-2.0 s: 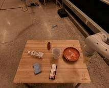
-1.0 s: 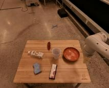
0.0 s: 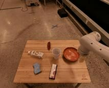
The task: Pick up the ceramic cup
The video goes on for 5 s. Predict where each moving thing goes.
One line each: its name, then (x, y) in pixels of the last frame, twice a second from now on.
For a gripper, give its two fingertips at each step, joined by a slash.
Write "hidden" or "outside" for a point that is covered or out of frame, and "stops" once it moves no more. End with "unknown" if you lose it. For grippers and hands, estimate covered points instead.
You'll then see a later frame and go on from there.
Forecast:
translucent plastic cup: (56, 53) (56, 53) (56, 53) (56, 53) (56, 53) (56, 53) (56, 53) (55, 51) (54, 50) (53, 49) (52, 48)
robot's right gripper: (80, 59)/(77, 49) (73, 58)/(70, 49) (68, 57)/(64, 48) (63, 56)/(58, 48) (61, 55)/(56, 47) (59, 52)/(55, 45) (58, 52)/(53, 45) (57, 51)/(53, 44) (56, 50)/(53, 45) (56, 49)/(53, 45) (55, 47)/(53, 44)

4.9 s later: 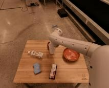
translucent plastic cup: (52, 48) (51, 47) (51, 47) (52, 48) (52, 48) (52, 48) (52, 48) (52, 47) (52, 46) (52, 44) (51, 42)
robot's right gripper: (55, 47)/(53, 44) (55, 46)/(53, 43) (56, 49)/(51, 42) (56, 49)/(50, 41) (56, 51)/(49, 43) (57, 52)/(50, 44) (57, 53)/(51, 46) (55, 51)/(53, 49) (54, 47)/(54, 47) (53, 44)/(53, 43) (53, 42)/(53, 42)

